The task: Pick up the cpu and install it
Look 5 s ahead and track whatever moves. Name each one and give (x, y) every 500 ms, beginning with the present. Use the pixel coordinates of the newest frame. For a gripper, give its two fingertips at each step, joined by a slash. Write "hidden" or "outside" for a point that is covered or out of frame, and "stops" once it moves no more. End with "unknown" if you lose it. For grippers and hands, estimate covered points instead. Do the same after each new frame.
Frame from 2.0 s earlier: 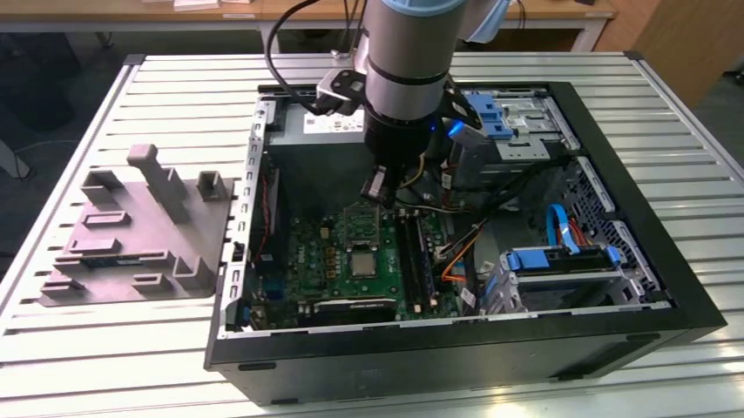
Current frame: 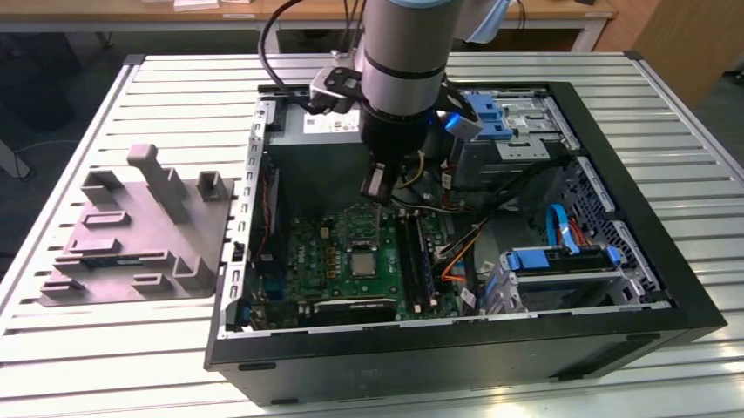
metal CPU socket load plate: (362, 223) (362, 223) (362, 223) (362, 223) (362, 224) (362, 225) (362, 226) (362, 229) (362, 232) (362, 235) (363, 266)
gripper: (384, 204)/(384, 204) (384, 202)/(383, 202) (383, 200)/(383, 201) (383, 200)/(383, 200) (383, 204)/(383, 204) (383, 206)/(382, 206) (382, 209)/(382, 209) (382, 213)/(382, 214) (381, 218)/(381, 219) (381, 224)/(381, 225) (380, 229)/(380, 230)

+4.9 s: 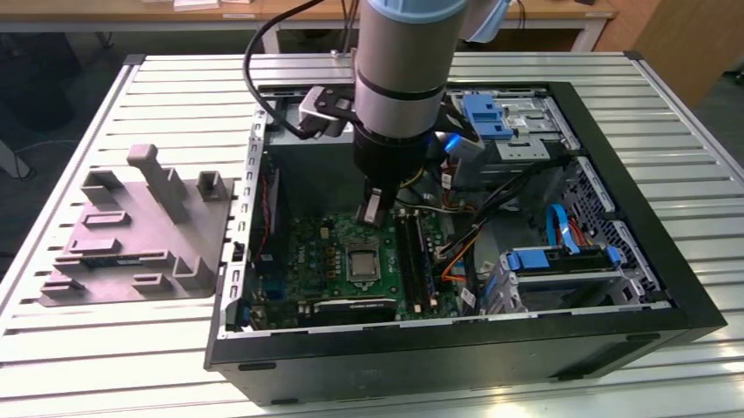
gripper: (380, 229)/(380, 229) (379, 232)/(379, 233) (379, 233)/(379, 233) (379, 233)/(379, 233) (379, 233)/(379, 233) (386, 230)/(386, 230) (393, 226)/(393, 227) (398, 224)/(398, 224) (401, 220)/(401, 221) (401, 216)/(401, 216) (400, 211)/(400, 211)

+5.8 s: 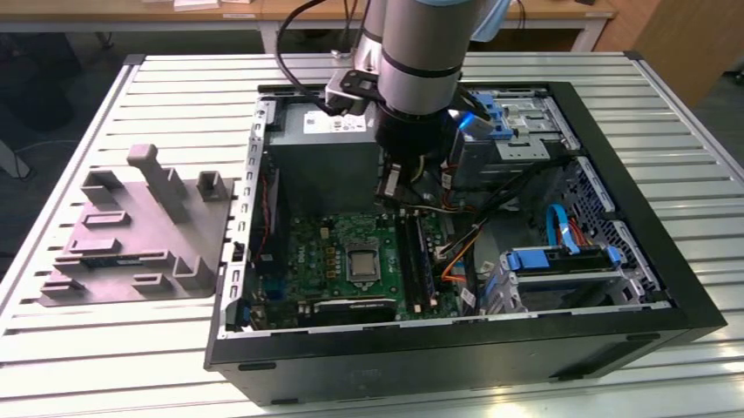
gripper: (395, 207)/(395, 207) (391, 207)/(391, 208) (390, 210)/(390, 210) (390, 216)/(390, 216) (389, 220)/(389, 220) (389, 220)/(389, 220) (389, 222)/(389, 223) (389, 226)/(389, 227) (389, 230)/(388, 231) stops

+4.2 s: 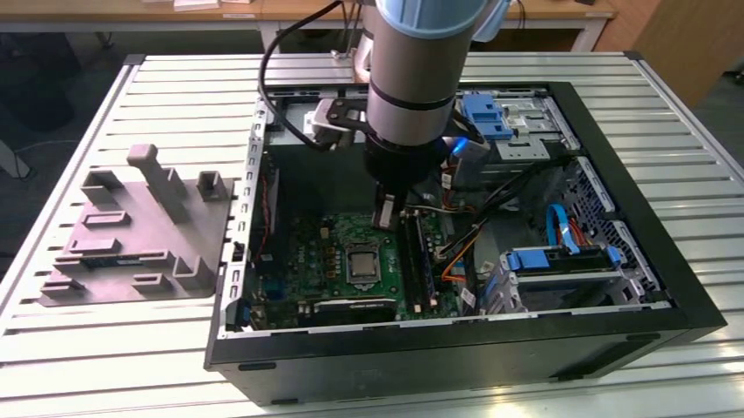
thin metal socket lever: (380, 236) (381, 237) (381, 239) (381, 241) (381, 242) (381, 243) (381, 244) (381, 247) (381, 249) (381, 252) (381, 255)
gripper: (389, 231)/(388, 232) (389, 233)/(389, 233) (388, 236)/(388, 237) (388, 238)/(388, 239) (388, 240)/(388, 241) (388, 243)/(388, 243) (389, 246)/(389, 247) (388, 249)/(388, 249) (389, 253)/(389, 253) (389, 257)/(389, 257) (389, 261)/(389, 262)

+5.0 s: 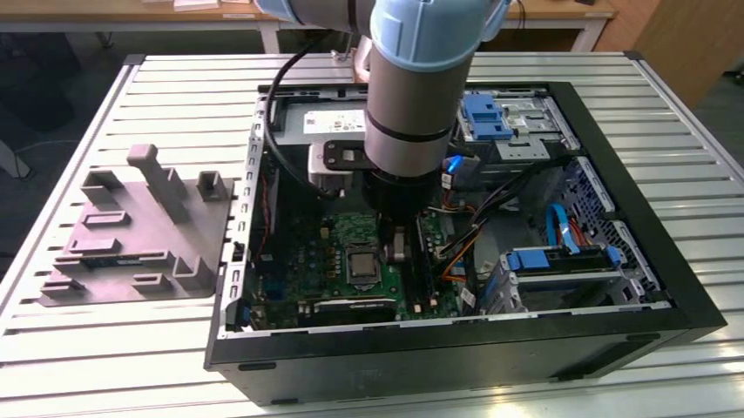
gripper: (389, 261)/(389, 262) (389, 266)/(389, 266) (390, 270)/(390, 271) (390, 274)/(390, 274) (390, 276)/(390, 276) stops

